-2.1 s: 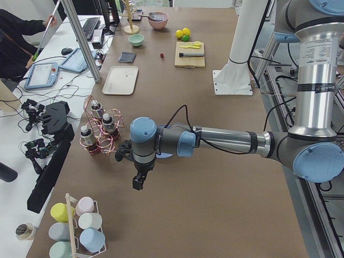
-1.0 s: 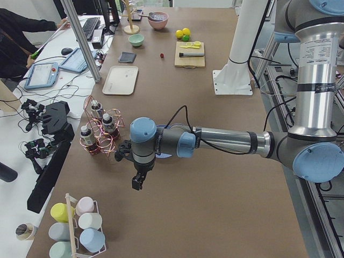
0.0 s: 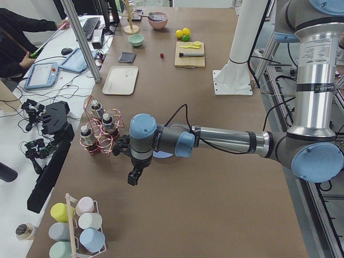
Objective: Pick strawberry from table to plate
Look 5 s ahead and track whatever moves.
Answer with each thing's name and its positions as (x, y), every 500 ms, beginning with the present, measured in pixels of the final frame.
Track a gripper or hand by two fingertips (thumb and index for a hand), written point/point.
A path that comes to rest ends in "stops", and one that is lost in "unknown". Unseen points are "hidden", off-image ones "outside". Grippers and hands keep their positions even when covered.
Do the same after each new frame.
blue plate: (163, 141) (163, 141) (163, 141) (163, 141) (163, 141) (163, 141) (163, 138) (164, 132) (164, 120) (160, 97) (164, 83)
hand on the left: (29, 52)/(35, 59) (58, 53)/(62, 49) (62, 54)/(67, 49) (63, 55)/(69, 51) stops
robot's left gripper: (135, 183)/(146, 167) (136, 181)/(147, 165) (136, 182)/(147, 165) (136, 180)/(145, 163) (140, 163)/(147, 148) (151, 160)/(155, 146) (154, 159)/(158, 148) (157, 151)/(158, 149) (156, 134)/(157, 133) (153, 111)/(153, 110) (164, 92)/(164, 91)
robot's right gripper: (171, 3)/outside (171, 3)/outside (171, 2)/outside (169, 2)/outside (167, 5)/(167, 0) (165, 13)/(166, 9) (164, 18)/(166, 15) (164, 19)/(166, 15) (164, 19)/(166, 16) (162, 26)/(163, 22) (159, 40)/(161, 35)

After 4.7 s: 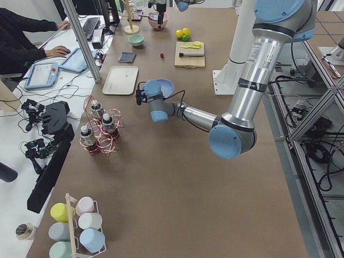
blue plate: (159, 89) (166, 80) (172, 74) (172, 77) stops
robot's left gripper: (156, 104)/(156, 103) (169, 87)/(168, 87) (174, 83)/(174, 83) (174, 87)/(174, 86) (173, 90)/(172, 84) (172, 91)/(171, 79) (163, 94)/(164, 83) (151, 104)/(153, 92) (148, 118)/(151, 106) (147, 128)/(151, 116) (146, 135)/(149, 122)
robot's right gripper: (161, 30)/(162, 26) (159, 44)/(161, 39) (159, 52)/(160, 47) (162, 57)/(164, 51) (163, 59)/(165, 53) (163, 59)/(165, 54) (161, 55)/(161, 53) (161, 53)/(162, 51) (169, 63)/(170, 61) (176, 74)/(177, 72) (175, 80)/(176, 78)

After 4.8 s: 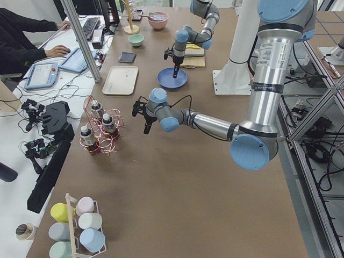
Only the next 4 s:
robot's left gripper: (145, 133)/(149, 121) (146, 136)/(150, 123) (146, 136)/(150, 123) (148, 144)/(153, 131) (149, 162)/(155, 148) (145, 188)/(154, 171) (148, 189)/(156, 171) (152, 190)/(159, 171) (152, 189)/(159, 171)
robot's right gripper: (175, 79)/(176, 76) (175, 80)/(175, 78) (173, 78)/(175, 72) (169, 57)/(172, 52) (168, 34)/(168, 27) (174, 12)/(173, 8) (176, 7)/(176, 2) stops

